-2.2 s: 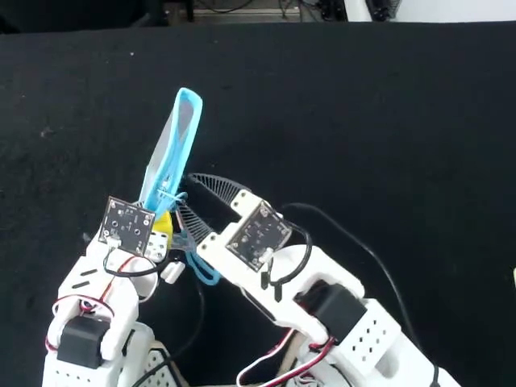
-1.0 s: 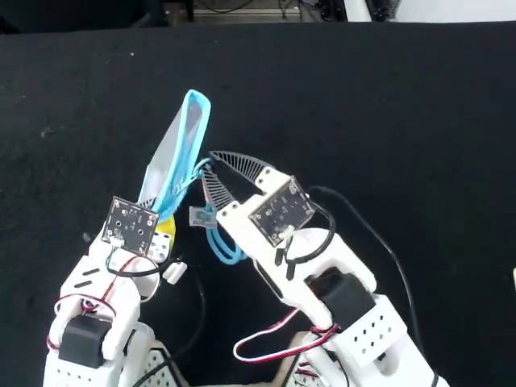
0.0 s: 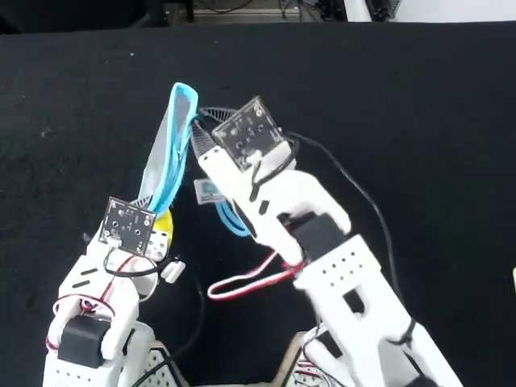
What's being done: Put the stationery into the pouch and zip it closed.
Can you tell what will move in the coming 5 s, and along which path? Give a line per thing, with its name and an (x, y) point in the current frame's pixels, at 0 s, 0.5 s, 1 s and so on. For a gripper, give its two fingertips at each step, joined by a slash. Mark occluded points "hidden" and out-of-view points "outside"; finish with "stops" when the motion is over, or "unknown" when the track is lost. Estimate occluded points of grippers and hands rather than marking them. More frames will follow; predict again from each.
clear pouch with blue zipper: (168, 155) (170, 157) (169, 155) (169, 155) (170, 159) (168, 158) (166, 157) (164, 156) (160, 154) (165, 156) (140, 144)
left gripper: (156, 194)/(164, 197) (157, 194)/(166, 198) (156, 193)/(165, 197) (157, 193)/(166, 197) (156, 198)/(180, 203) (147, 177)/(177, 183) (145, 179)/(170, 183) (143, 181)/(164, 183) (143, 180)/(162, 182) (146, 182)/(166, 185) (123, 168)/(143, 168)
right gripper: (194, 119)/(199, 110) (214, 84)/(219, 81) (209, 71)/(214, 68) (213, 73)/(218, 69) (218, 81)/(223, 77) (217, 81)/(222, 77) (212, 83)/(217, 79) (208, 84)/(213, 80) (198, 73)/(203, 70) (207, 76)/(213, 73) (250, 119)/(258, 115)

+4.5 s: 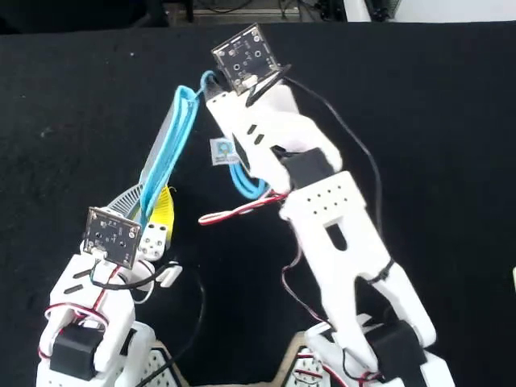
clear pouch with blue zipper: (165, 156) (140, 144) (115, 132) (132, 137) (167, 165) (181, 175) (185, 160) (188, 159) (199, 172) stops
left gripper: (146, 182)/(166, 185) (123, 168)/(143, 168) (100, 154)/(120, 151) (129, 153)/(148, 154) (181, 175)/(203, 184) (208, 182)/(234, 196) (219, 167)/(249, 184) (213, 151)/(248, 167) (187, 151)/(218, 163) (148, 182)/(161, 186) (136, 206)/(148, 209)
right gripper: (207, 76)/(213, 73) (250, 119)/(258, 115) (293, 162)/(304, 157) (309, 203)/(318, 198) (307, 223)/(314, 219) (306, 226)/(313, 223) (306, 226)/(313, 223) (306, 227)/(313, 223) (306, 227)/(313, 223) (307, 228)/(314, 224) (312, 233)/(318, 230)

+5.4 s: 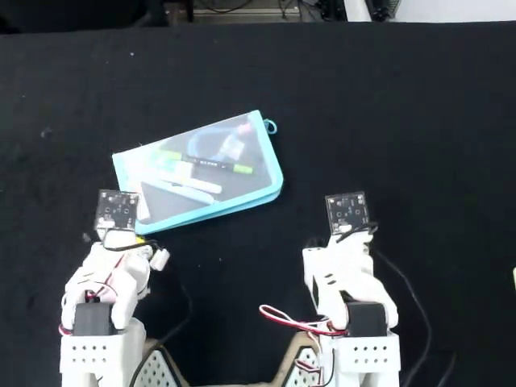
left gripper: (127, 226)/(137, 228) (93, 230)/(103, 230) (100, 233)/(109, 234) (116, 234)/(125, 236) (124, 235)/(133, 237) stops
right gripper: (315, 237)/(322, 235) (318, 247)/(324, 244) (318, 247)/(324, 244) (318, 247)/(324, 244) (322, 247)/(329, 244) stops

